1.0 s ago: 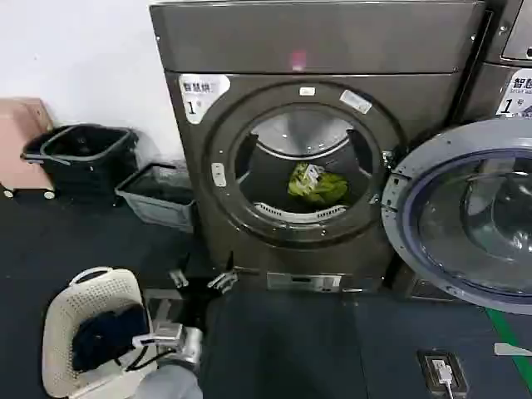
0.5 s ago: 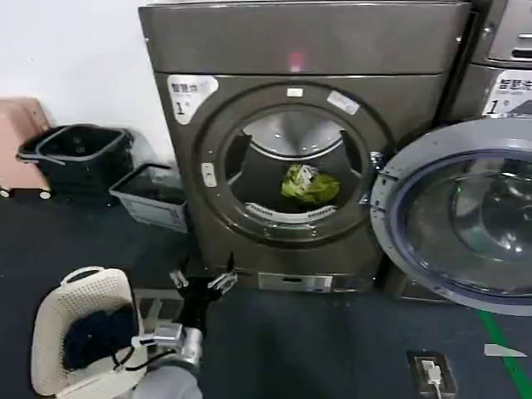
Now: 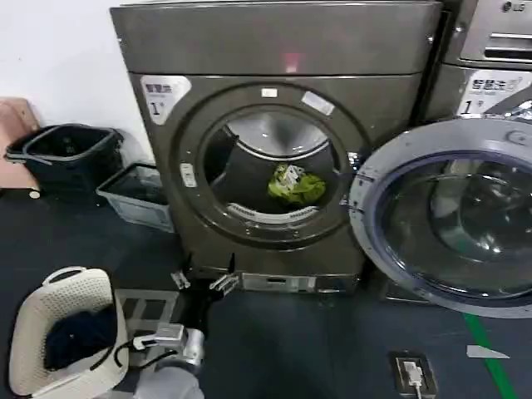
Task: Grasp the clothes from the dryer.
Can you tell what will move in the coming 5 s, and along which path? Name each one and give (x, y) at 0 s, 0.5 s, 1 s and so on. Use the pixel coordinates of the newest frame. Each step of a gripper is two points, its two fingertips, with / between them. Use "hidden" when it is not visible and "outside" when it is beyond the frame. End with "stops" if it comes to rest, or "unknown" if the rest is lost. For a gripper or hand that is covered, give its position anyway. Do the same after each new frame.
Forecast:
yellow-green garment: (297, 185) (280, 185) (275, 187) (271, 191) (270, 200) (269, 210) (269, 219) (269, 233) (271, 247) stops
black two-finger gripper: (191, 254)/(234, 253) (195, 254)/(238, 254) (196, 249)/(238, 250) (196, 245)/(239, 246) (197, 244)/(239, 247) (196, 242)/(238, 247) (194, 240)/(236, 245) (195, 243)/(238, 246) (197, 240)/(239, 244) (212, 232)/(249, 237) (227, 224)/(259, 230)

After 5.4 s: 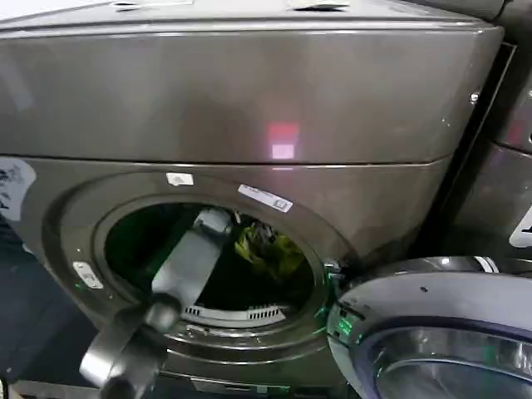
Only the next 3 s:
black two-finger gripper: (239, 218)/(268, 224) (242, 229)/(270, 232) (246, 240)/(273, 240) (253, 252)/(275, 247) (257, 254)/(269, 251) (258, 236)/(265, 234) (239, 198)/(245, 198)

